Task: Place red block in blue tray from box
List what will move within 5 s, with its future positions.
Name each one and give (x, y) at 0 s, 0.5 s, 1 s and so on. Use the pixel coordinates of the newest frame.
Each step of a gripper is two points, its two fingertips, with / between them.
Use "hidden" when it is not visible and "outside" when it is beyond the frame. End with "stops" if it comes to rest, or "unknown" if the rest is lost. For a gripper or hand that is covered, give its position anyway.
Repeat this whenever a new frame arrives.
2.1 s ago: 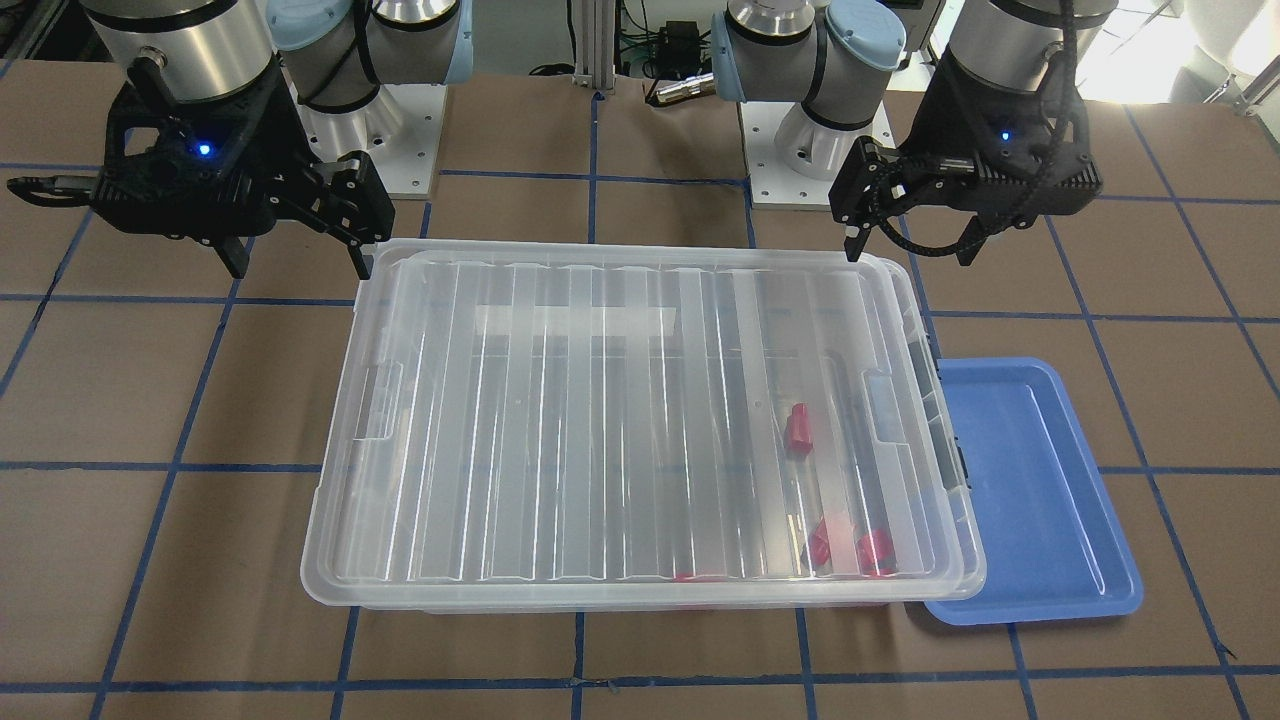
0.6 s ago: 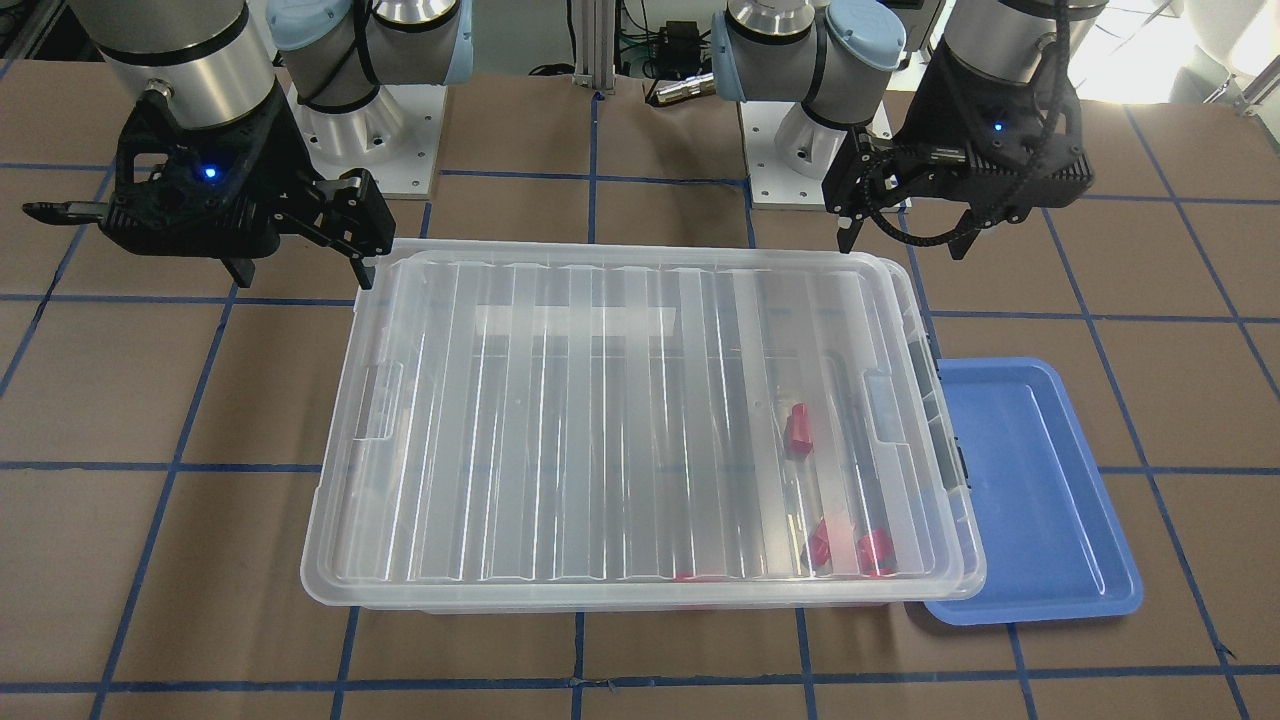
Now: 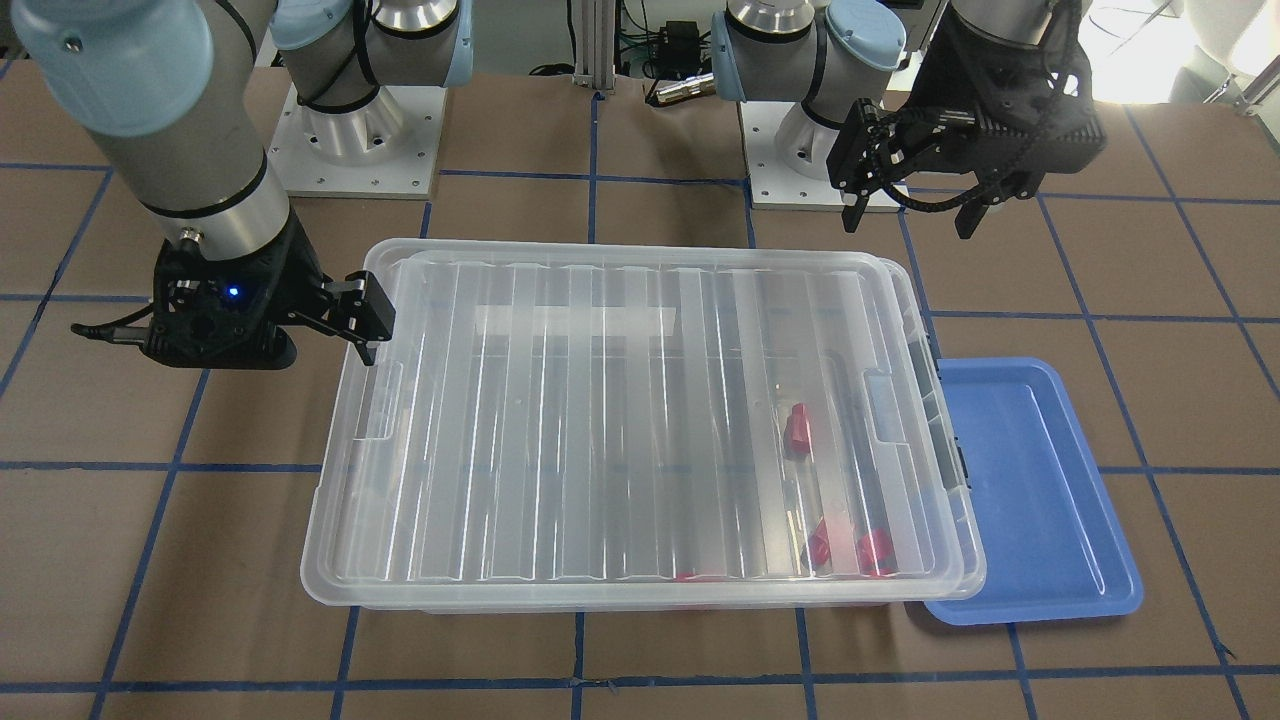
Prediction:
clear plastic box lid: (640, 420) (640, 420) (637, 420) (582, 420) (527, 420) (484, 420) (457, 420) (441, 419) (428, 418) stops
robot's left gripper: (954, 232)/(851, 226) (942, 224)/(843, 217) (940, 224)/(841, 218) (939, 225)/(840, 219) (938, 226)/(839, 221) (938, 223)/(839, 217) (940, 219)/(840, 213) (940, 217)/(840, 211) (938, 218)/(839, 211) (925, 256)/(830, 250) (879, 344)/(797, 340)
robot's right gripper: (366, 355)/(266, 354) (364, 389)/(273, 388) (359, 391)/(268, 392) (328, 395)/(234, 396) (256, 401)/(160, 400) (207, 401)/(109, 401) (185, 400)/(86, 402) (172, 398)/(72, 401) (158, 396)/(59, 399) (148, 393)/(43, 400) (154, 283)/(38, 285)

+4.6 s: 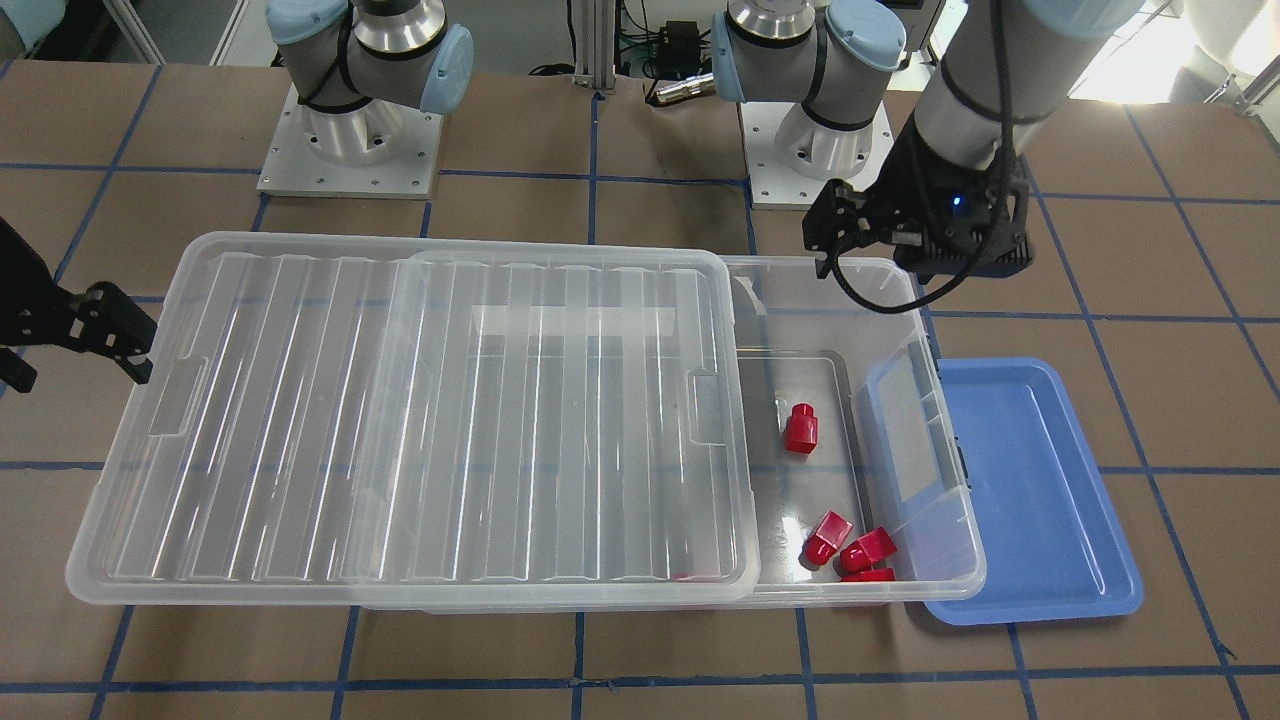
red block: (800, 428) (800, 428) (800, 428) (800, 428) (800, 428) (800, 428) (800, 428) (804, 425) (819, 414) (833, 404) (933, 389)
robot's left gripper: (915, 276)/(823, 270) (875, 353)/(794, 348) (848, 385)/(774, 379) (829, 395)/(761, 390) (826, 401)/(760, 400) (825, 407)/(761, 407) (824, 422)/(761, 422) (807, 432)/(771, 430) (809, 435)/(783, 433) (835, 410)/(806, 408) (955, 358)/(923, 359)
robot's right gripper: (143, 374)/(34, 382) (183, 275)/(67, 276) (349, 277)/(236, 274) (365, 278)/(253, 276) stops

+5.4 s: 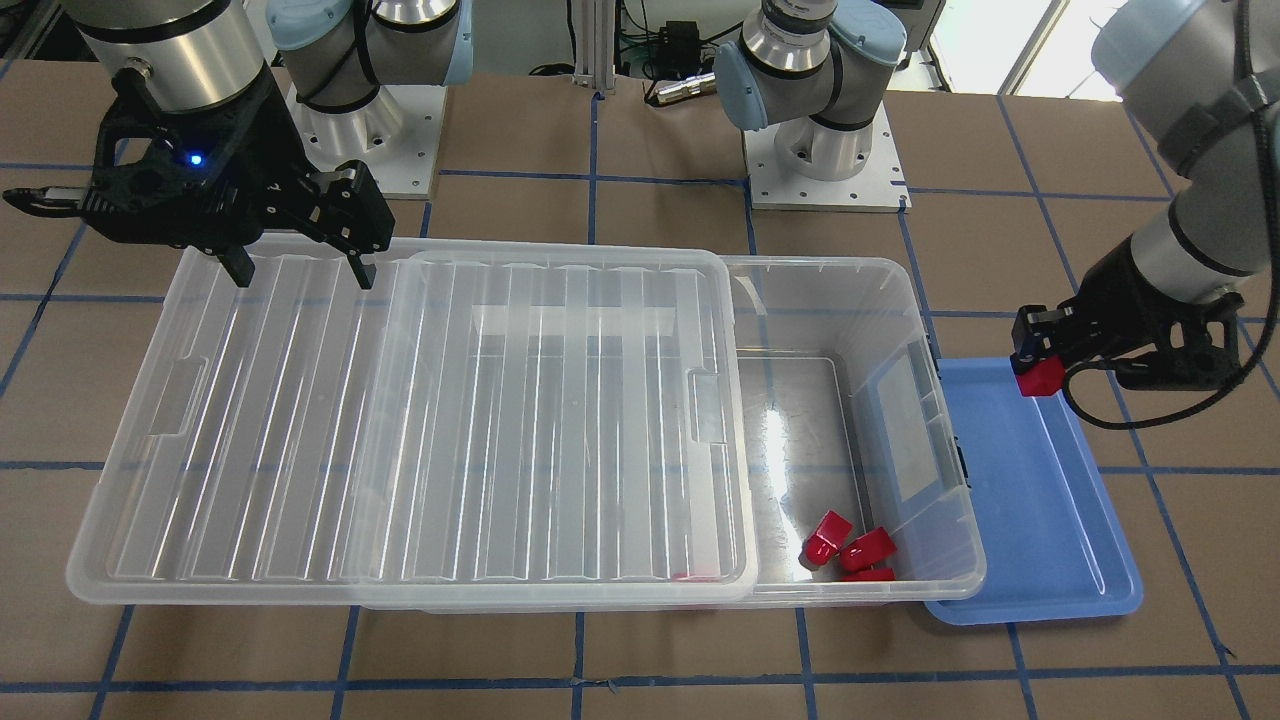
clear plastic box lid: (428, 418) (428, 418) (428, 418) (428, 418) (449, 419) (472, 420) (558, 421) (604, 422) (621, 422) (638, 422) (646, 422)
red block: (1038, 374) (1045, 424) (1023, 447) (983, 452) stops
robot's left gripper: (1044, 369)/(1014, 369) (1055, 431)/(1028, 430) (1030, 447)/(1006, 447) (1056, 447)/(1003, 448) (1087, 394)/(1016, 391) (1036, 327)/(945, 316) (986, 276)/(887, 264) (930, 257)/(829, 246) (935, 238)/(831, 226) (934, 242)/(831, 228) (950, 240)/(848, 228)
robot's right gripper: (362, 281)/(250, 279) (186, 310)/(67, 314) (94, 344)/outside (131, 372)/(39, 376) (137, 375)/(45, 379) (178, 382)/(88, 388) (261, 391)/(172, 394) (327, 392)/(239, 392) (334, 397)/(243, 398) (360, 341)/(255, 344) (400, 276)/(292, 269)

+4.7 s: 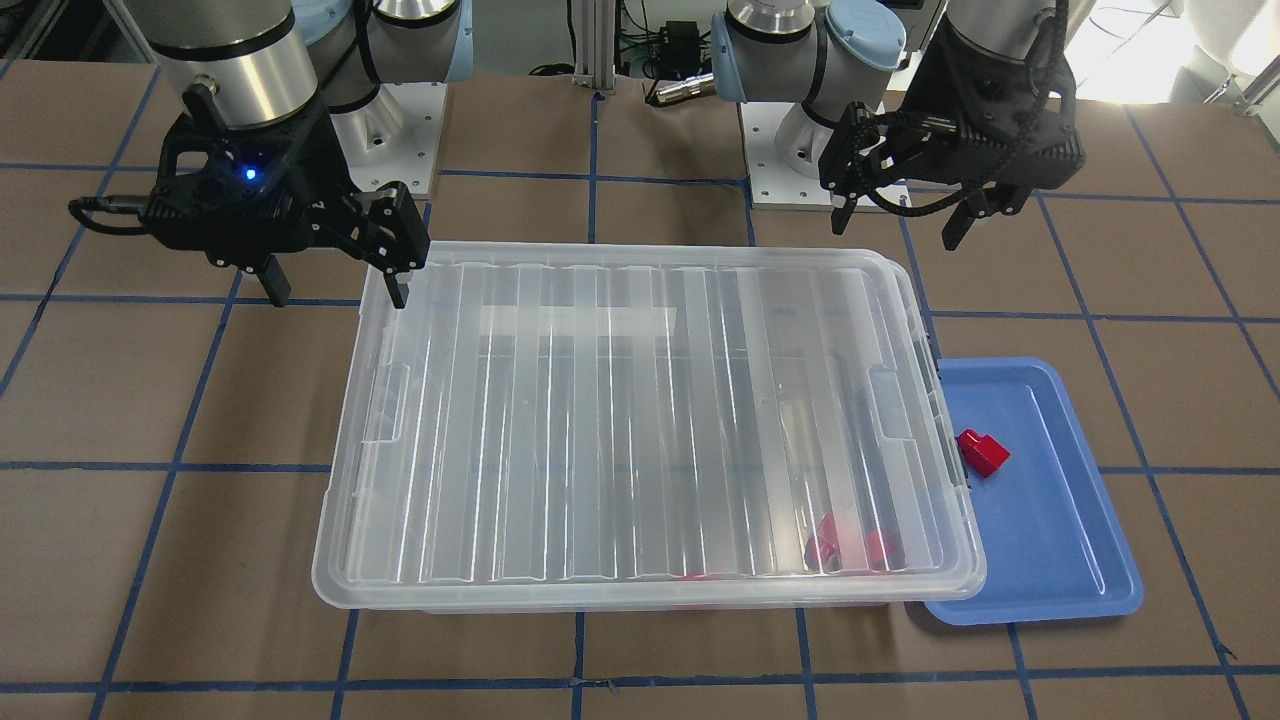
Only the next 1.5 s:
robot's right gripper: (394, 304)/(286, 302) (393, 274)/(282, 266) stops

